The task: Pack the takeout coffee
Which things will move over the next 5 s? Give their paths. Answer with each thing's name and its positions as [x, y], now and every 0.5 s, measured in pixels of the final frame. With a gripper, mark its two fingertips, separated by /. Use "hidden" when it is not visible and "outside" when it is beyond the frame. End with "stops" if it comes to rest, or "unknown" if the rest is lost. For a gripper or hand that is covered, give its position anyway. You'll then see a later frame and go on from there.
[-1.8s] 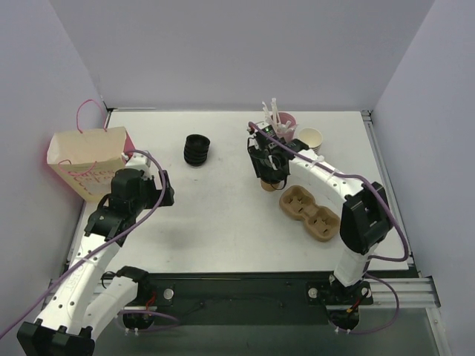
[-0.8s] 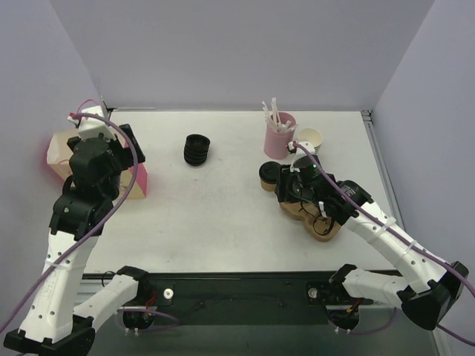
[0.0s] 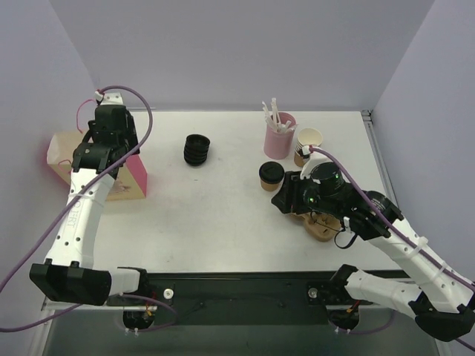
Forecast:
paper bag with pink handles: [99, 165] [100, 165] [143, 184] [176, 219] [203, 228] [213, 225] [216, 221] stops
robot's left gripper: [108, 147]/[128, 145] [126, 152]/[126, 152] [158, 170]/[158, 170] [213, 202]/[213, 202] [236, 187]/[236, 187] [231, 180]/[248, 181] [175, 190]/[192, 185] [173, 217]/[189, 212] [179, 207]/[195, 202] [168, 219]/[182, 214] [178, 221]/[180, 220]
robot's right gripper: [273, 200]/[285, 197] [269, 187]/[281, 185] [276, 180]/[288, 177] [287, 179]/[300, 176] [292, 177]/[306, 175] [292, 177]/[306, 176] [289, 177]/[303, 175] [285, 176]/[298, 174] stops

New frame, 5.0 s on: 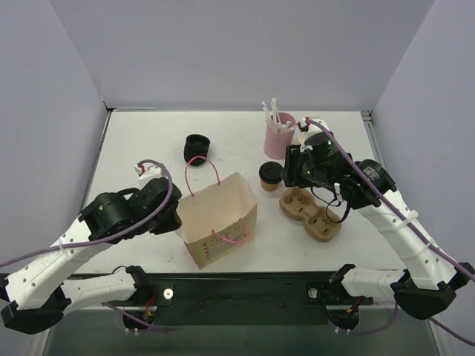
paper bag with pink handles: [217, 220] [217, 206] [219, 196] stops
brown pulp cup carrier: [310, 213] [310, 213] [310, 213] [310, 213] [310, 213] [310, 213] [310, 213] [313, 210] [313, 213] [314, 211] [316, 188]
robot's left gripper: [176, 222]/[180, 221] [183, 193]/[183, 193] [173, 183]/[186, 184] [169, 179]/[184, 180] [164, 176]/[182, 178] stops
robot's right gripper: [283, 175]/[297, 173] [285, 175]/[298, 173] [286, 175]/[299, 175] [295, 187]/[310, 190] [306, 200]/[321, 210] [304, 203]/[318, 214] [306, 207]/[315, 214] [311, 203]/[321, 209] [309, 208]/[320, 213] [309, 207]/[319, 212] [312, 193]/[323, 198]

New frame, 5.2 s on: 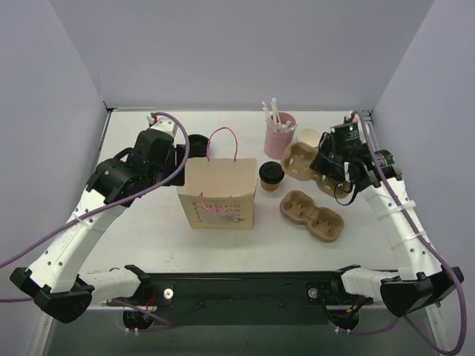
paper bag with pink handles: [219, 193] [219, 193] [219, 193] [219, 193] [223, 193] [226, 193] [228, 193] [227, 194] [226, 194] [228, 195] [230, 196]
brown pulp cup carrier: [317, 170] [259, 132] [221, 146] [221, 162] [226, 174] [227, 180] [229, 181] [227, 184] [226, 185] [227, 188] [229, 193]
robot's left gripper: [161, 171]/[182, 173] [155, 177]/[175, 176] [131, 178]/[153, 174] [128, 177]/[150, 173] [137, 177]/[159, 175] [155, 175]/[176, 174] [162, 173]/[181, 171] [172, 179]/[189, 178] [177, 179]/[191, 179] [188, 181]/[188, 181] [192, 185]/[192, 185]
robot's right gripper: [313, 166]/[324, 171] [257, 128]/[268, 131] [218, 144]/[229, 148] [216, 160]/[227, 164] [224, 173]/[235, 176] [223, 177]/[234, 178] [225, 178]/[237, 179] [224, 183]/[236, 183] [224, 183]/[236, 184] [226, 185]/[238, 185] [228, 189]/[239, 189]

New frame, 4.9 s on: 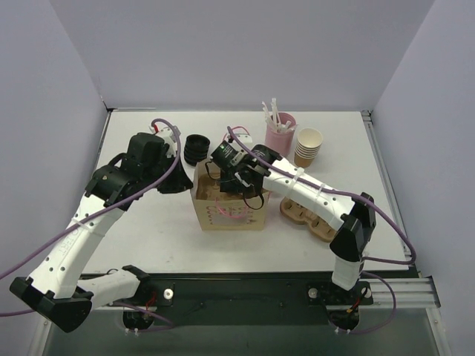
paper bag with pink handles: [230, 196] [231, 198] [230, 198] [230, 187] [240, 174] [240, 174] [240, 175] [240, 176] [225, 179] [212, 183] [211, 185]
brown pulp cup carrier: [229, 192] [230, 198] [229, 199] [226, 204] hidden hidden hidden hidden hidden hidden hidden
robot's left gripper: [192, 185]/[192, 185] [190, 190]/[190, 190] [189, 190]/[189, 190] [186, 187]/[186, 187] [180, 178]/[190, 177] [188, 144]/[204, 146] [211, 138]/[222, 141] [215, 141]/[215, 141] [190, 157]/[190, 157] [183, 177]/[183, 177] [176, 175]/[176, 175]
robot's right gripper: [228, 189]/[239, 189] [228, 198]/[240, 198] [223, 197]/[245, 197] [225, 182]/[248, 183] [231, 175]/[252, 176] [247, 159]/[269, 163] [262, 163]/[283, 167] [271, 159]/[293, 164] [276, 151]/[301, 156] [272, 157]/[297, 158] [263, 170]/[286, 166]

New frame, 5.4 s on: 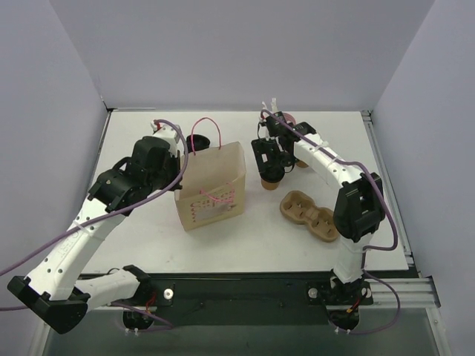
paper bag with pink handles: [211, 186] [212, 186] [212, 185] [213, 185] [219, 184] [226, 181] [211, 190] [209, 194] [211, 202] [221, 203] [221, 205]
brown pulp cup carrier: hidden hidden hidden hidden hidden hidden [213, 202] [212, 205] [214, 204] [223, 200] [223, 200]
coffee cup with black lid: [272, 175] [272, 174] [274, 170] [271, 131] [240, 151] [234, 177] [229, 195] [228, 197] [229, 200] hidden hidden
robot's left gripper: [181, 176]/[181, 176] [183, 177]/[183, 177] [181, 176]/[181, 176] [179, 173]/[179, 173] [186, 169]/[186, 169] [200, 158]/[200, 158] [178, 176]/[191, 176] [163, 192]/[178, 192] [174, 195]/[176, 195] [192, 183]/[192, 183] [181, 193]/[191, 195]
robot's right gripper: [262, 171]/[284, 166] [262, 173]/[283, 167] [268, 172]/[287, 167] [270, 128]/[295, 123] [234, 146]/[256, 133] [232, 180]/[249, 162] [227, 197]/[243, 178] [225, 203]/[241, 183] [226, 205]/[242, 187] [231, 215]/[244, 194] [232, 217]/[245, 197]

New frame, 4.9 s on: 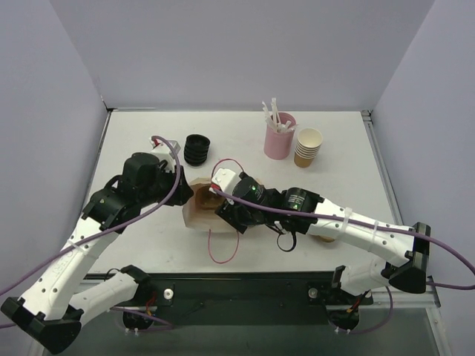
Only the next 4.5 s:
robot's left gripper: [183, 191]/[193, 192] [179, 204]/[189, 205] [187, 208]/[187, 208] [187, 214]/[187, 214] [187, 212]/[187, 212] [188, 212]/[188, 212] [188, 212]/[188, 212] [183, 214]/[183, 214] stops
robot's right gripper: [232, 217]/[246, 196] [229, 219]/[242, 198] [224, 219]/[236, 199] [220, 220]/[230, 199] [219, 219]/[226, 198] [222, 216]/[229, 195] [225, 216]/[233, 195] [227, 210]/[231, 187] [231, 207]/[230, 185] [240, 203]/[238, 182]

